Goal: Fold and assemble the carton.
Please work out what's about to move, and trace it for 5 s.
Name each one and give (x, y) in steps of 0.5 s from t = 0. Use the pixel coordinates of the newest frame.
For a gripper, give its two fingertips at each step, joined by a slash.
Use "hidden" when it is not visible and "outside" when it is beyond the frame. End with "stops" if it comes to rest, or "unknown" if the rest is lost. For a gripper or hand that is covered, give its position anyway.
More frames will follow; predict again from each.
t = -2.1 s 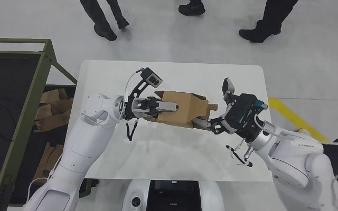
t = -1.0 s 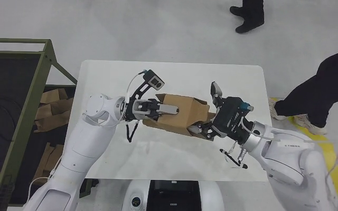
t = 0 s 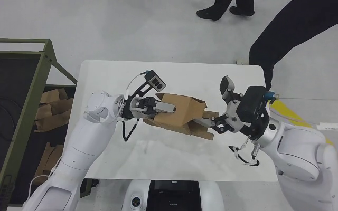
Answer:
brown cardboard carton: (181, 114) (182, 114) (182, 113) (183, 112) (184, 111) (184, 109) (184, 106) stops
robot's left gripper: (177, 110)/(176, 110) (180, 108)/(180, 107) (180, 106)/(179, 106) (180, 106)/(179, 106) (179, 108)/(179, 107) (179, 107)/(179, 107) (179, 103)/(179, 103) (183, 101)/(183, 101) (183, 103)/(183, 103) (182, 104)/(182, 104) (183, 106)/(183, 106)
robot's right gripper: (191, 121)/(216, 81) (202, 142)/(213, 91) (193, 157)/(198, 102) (189, 160)/(192, 106) (184, 161)/(187, 108) (183, 160)/(186, 107) (199, 140)/(209, 92) (213, 115)/(231, 80) (204, 108)/(226, 77) (204, 109)/(224, 84) (203, 112)/(222, 86)

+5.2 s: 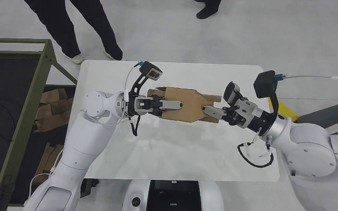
brown cardboard carton: (184, 104) (183, 105) (183, 106) (182, 107) (182, 107) (182, 105) (183, 104) (182, 104) (181, 104) (179, 105) (177, 105)
robot's right gripper: (203, 111)/(222, 88) (200, 113)/(218, 93) (193, 114)/(211, 95) (188, 113)/(207, 95) (197, 108)/(212, 93) (212, 112)/(215, 101) (207, 117)/(208, 107) (203, 113)/(204, 105) (199, 110)/(201, 106) (198, 111)/(200, 107) (194, 112)/(196, 108)

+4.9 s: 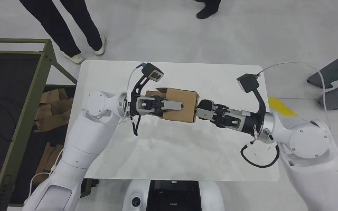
brown cardboard carton: (177, 105) (177, 105) (177, 106) (177, 105) (176, 104) (175, 102) (176, 100) (179, 99) (181, 99) (180, 99) (175, 97)
robot's left gripper: (184, 106)/(184, 106) (185, 108)/(184, 108) (185, 108)/(184, 108) (185, 108)/(185, 108) (182, 105)/(182, 105) (182, 101)/(182, 101) (182, 101)/(182, 101) (186, 109)/(186, 109) (192, 112)/(192, 112) (192, 114)/(192, 114) (184, 113)/(184, 113)
robot's right gripper: (195, 112)/(197, 108) (191, 113)/(193, 109) (185, 113)/(187, 109) (185, 112)/(187, 108) (200, 108)/(202, 105) (216, 112)/(216, 103) (223, 121)/(223, 100) (233, 120)/(230, 97) (249, 124)/(243, 101) stops

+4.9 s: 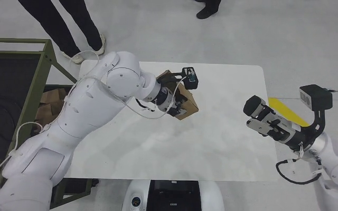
brown cardboard carton: (177, 97) (168, 97) (166, 101) (165, 106) (165, 111) (167, 112) stops
robot's left gripper: (185, 113)/(186, 113) (172, 113)/(172, 114) (169, 115)/(169, 115) (166, 119)/(166, 119) (164, 122)/(164, 123) (166, 124)/(166, 124) (167, 124)/(167, 124) (167, 122)/(167, 127) (168, 120)/(168, 129) (169, 118)/(168, 130) (166, 103)/(167, 119)

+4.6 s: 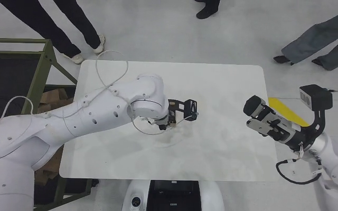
robot's left gripper: (168, 116)/(167, 129) (164, 101)/(166, 117) (144, 87)/(154, 111) (136, 90)/(149, 121) (136, 86)/(150, 108) (134, 88)/(149, 107) (134, 96)/(152, 109) (137, 97)/(154, 110) (137, 100)/(154, 114) (141, 99)/(158, 113) (143, 100)/(161, 113)
robot's right gripper: (249, 124)/(243, 101) (241, 113)/(244, 94) (221, 93)/(236, 80) (219, 93)/(233, 79) (196, 113)/(213, 94) (185, 122)/(200, 99) (178, 116)/(204, 100) (177, 114)/(201, 102) (179, 112)/(207, 100) (177, 112)/(204, 101) (173, 114)/(199, 102)

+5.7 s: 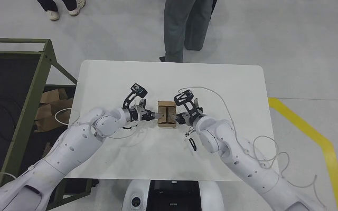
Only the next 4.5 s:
robot's left gripper: (145, 103)/(163, 116) (145, 104)/(164, 117) (146, 105)/(165, 117) (146, 105)/(166, 117) (147, 106)/(167, 117) (147, 106)/(168, 117) (148, 106)/(168, 117) (148, 105)/(169, 116) (142, 100)/(163, 111) (136, 93)/(157, 100)
robot's right gripper: (169, 117)/(195, 103) (168, 117)/(194, 103) (168, 117)/(194, 102) (169, 118)/(194, 102) (168, 118)/(194, 102) (168, 117)/(194, 102) (171, 114)/(189, 104) (168, 116)/(193, 101) (168, 116)/(196, 101) (165, 125)/(191, 107)

